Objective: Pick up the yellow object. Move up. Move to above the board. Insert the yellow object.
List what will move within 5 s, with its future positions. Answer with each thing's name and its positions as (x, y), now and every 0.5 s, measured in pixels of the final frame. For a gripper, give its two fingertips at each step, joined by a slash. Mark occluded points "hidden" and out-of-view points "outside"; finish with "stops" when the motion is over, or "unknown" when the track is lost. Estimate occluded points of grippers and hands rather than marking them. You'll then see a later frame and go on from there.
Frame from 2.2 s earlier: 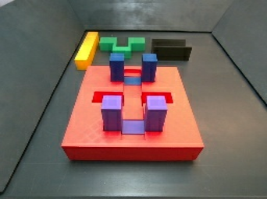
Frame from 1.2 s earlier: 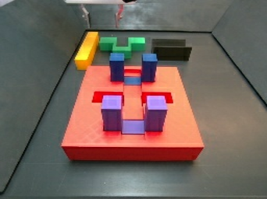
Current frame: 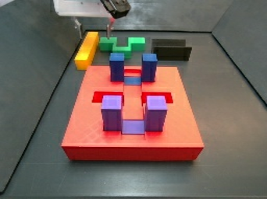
yellow rectangular bar: (87, 50) (87, 50) (87, 50) (87, 50) (88, 51) (88, 50) (89, 49) (90, 43) (87, 23) hidden hidden
gripper: (107, 37)/(82, 37) (102, 43)/(78, 42) (101, 46)/(76, 45) (101, 50)/(77, 49) (94, 50)/(84, 50) (95, 50)/(84, 50) (95, 49)/(84, 49) (97, 45)/(86, 45) (93, 18)/(80, 18) outside outside

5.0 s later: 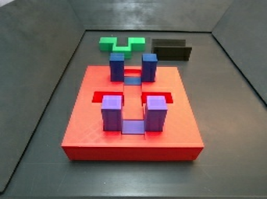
yellow rectangular bar: hidden hidden hidden hidden hidden (132, 5) (134, 27) (138, 52) (139, 61) (138, 69) (134, 71)
gripper: outside outside outside outside outside outside (141, 28)/(118, 26) (149, 45)/(127, 44) (153, 56)/(132, 54) (149, 63)/(128, 61) (145, 66)/(125, 63)

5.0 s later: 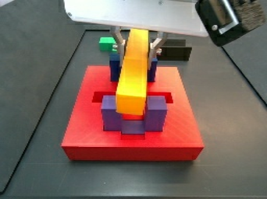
yellow rectangular bar: (134, 71) (133, 73) (133, 77) (133, 77) (133, 76) (135, 77) (137, 79) (136, 85) (136, 92) (136, 97) (135, 101)
gripper: (145, 66)/(125, 63) (142, 67)/(122, 64) (142, 72)/(122, 70) (141, 71)/(121, 68) (142, 70)/(122, 67) (144, 71)/(124, 68) (145, 73)/(125, 70) (143, 78)/(124, 77) (142, 84)/(124, 82) (142, 87)/(124, 86) (142, 96)/(124, 94)

